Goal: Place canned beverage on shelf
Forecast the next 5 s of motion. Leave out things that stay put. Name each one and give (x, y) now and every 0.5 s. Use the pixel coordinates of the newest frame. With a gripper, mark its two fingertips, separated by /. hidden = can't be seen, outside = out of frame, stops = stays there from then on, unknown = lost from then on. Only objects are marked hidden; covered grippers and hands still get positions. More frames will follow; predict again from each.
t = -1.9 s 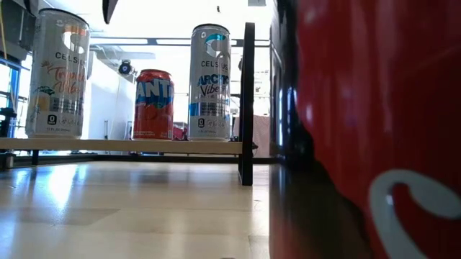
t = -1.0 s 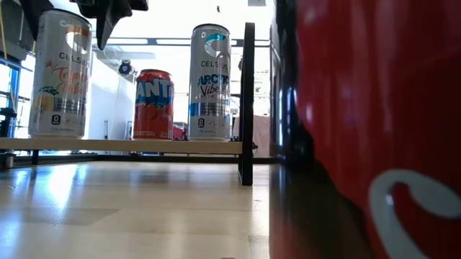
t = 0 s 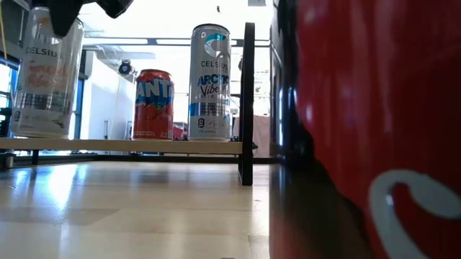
white Celsius Tropical Vibe can: (47, 73) (29, 72) (11, 72) (0, 68) (0, 74) (0, 76) (0, 73) (1, 76) stops
robot's left gripper: (49, 48)/(60, 39) (33, 45)/(37, 37) outside/(3, 22) outside outside outside outside outside/(5, 41) outside/(2, 44) stops

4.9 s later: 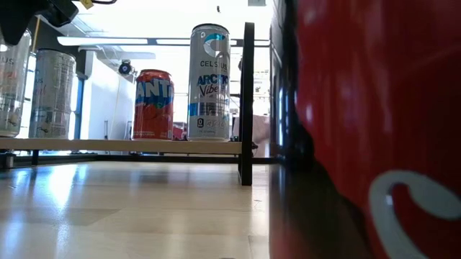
robot's left gripper: outside/(5, 45) outside/(3, 44) outside/(7, 42) outside outside (70, 10)/outside outside outside outside outside outside

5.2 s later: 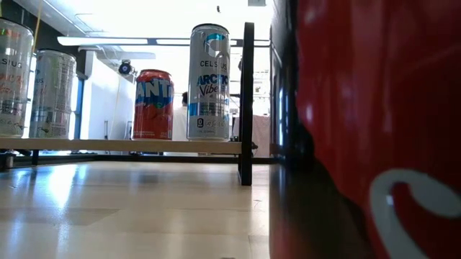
red Coca-Cola can: (382, 122) (382, 122) (382, 122) (382, 122) (383, 122) (385, 122) (388, 122) (374, 122) (362, 122) (361, 122) (367, 121)

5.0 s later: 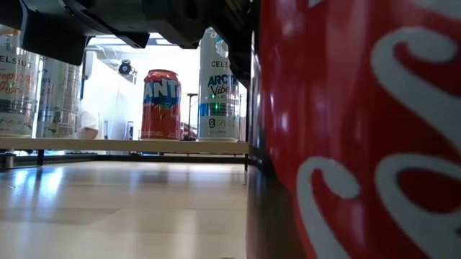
red Coca-Cola can: (367, 121) (281, 117) (162, 100) (81, 68) (54, 76) (39, 92) (32, 94) (36, 96) stops
robot's left gripper: outside outside (244, 57)/outside (178, 33)/outside (170, 20)/outside (131, 61)/outside (118, 63)/outside (116, 62)/outside outside outside outside

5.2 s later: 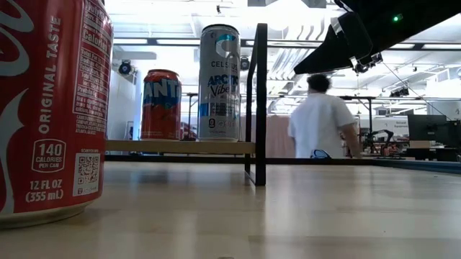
red Coca-Cola can: (40, 97) (41, 97) (43, 98) (38, 98) (34, 98) (32, 99) (26, 98) (13, 69) (22, 44) (46, 33) (71, 29)
robot's left gripper: outside outside outside outside outside/(96, 24) outside/(65, 67) outside/(55, 71) outside outside (24, 29)/(52, 7) (56, 25)/(86, 14)

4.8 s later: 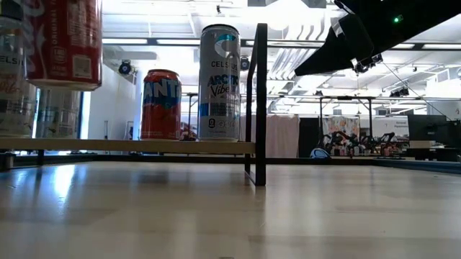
red Coca-Cola can: (63, 25) (86, 41) (89, 41) (88, 37) (87, 39) (91, 55) (100, 65) (102, 83) (104, 91) stops
robot's left gripper: (47, 20)/(76, 4) (69, 38)/(98, 31) (77, 41)/(103, 33) (76, 29)/(102, 17) (75, 32)/(102, 22) (77, 53)/(106, 44) (84, 62)/(116, 54) (90, 78)/(123, 72) (90, 86)/(123, 81) (90, 87)/(123, 81) (93, 88)/(127, 82)

